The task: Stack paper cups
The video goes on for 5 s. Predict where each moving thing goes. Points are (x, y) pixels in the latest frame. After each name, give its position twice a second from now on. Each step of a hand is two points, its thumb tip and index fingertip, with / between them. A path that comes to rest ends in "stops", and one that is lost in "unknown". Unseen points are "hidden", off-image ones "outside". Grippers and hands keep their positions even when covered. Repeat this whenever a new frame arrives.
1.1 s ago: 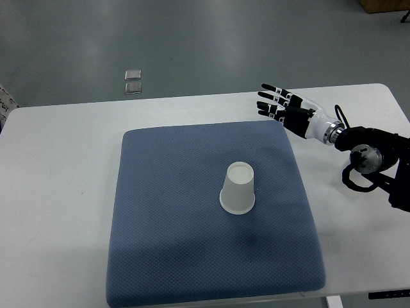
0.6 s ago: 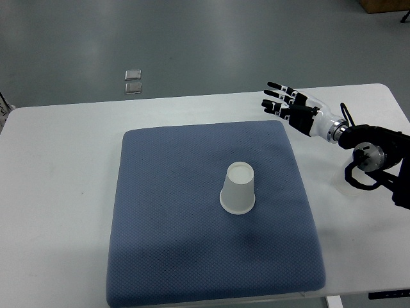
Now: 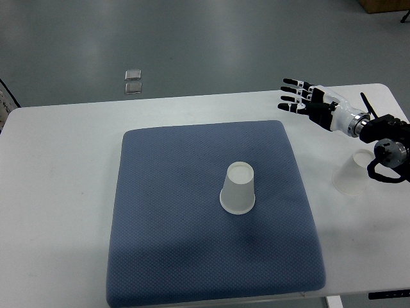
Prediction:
white paper cup: (354, 173) (354, 173) (354, 173) (354, 173) (354, 173) (354, 173) (353, 167) (352, 161) (339, 146) (310, 128) (276, 130)
robot hand: (278, 107)/(283, 80) (293, 115)/(288, 76) (332, 134)/(312, 92) (358, 166)/(326, 129) (365, 180)/(331, 145) (365, 185)/(334, 151) (362, 179)/(335, 150) (360, 173)/(336, 149) (347, 157)/(324, 135) (320, 139)/(293, 116) (290, 141)/(255, 121)

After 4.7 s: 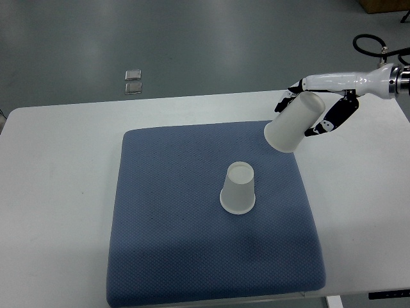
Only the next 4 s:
white paper cup: (293, 123) (265, 135) (243, 146) (249, 150) (246, 157) (241, 164) (239, 174) (239, 185) (239, 185)
robot hand: (305, 134)/(275, 111) (280, 146)/(243, 127) (261, 155)/(222, 140) (267, 158)/(227, 146) (264, 164)/(224, 154) (259, 170)/(219, 160) (253, 156)/(212, 134) (248, 125)/(215, 89) (249, 81)/(254, 56)

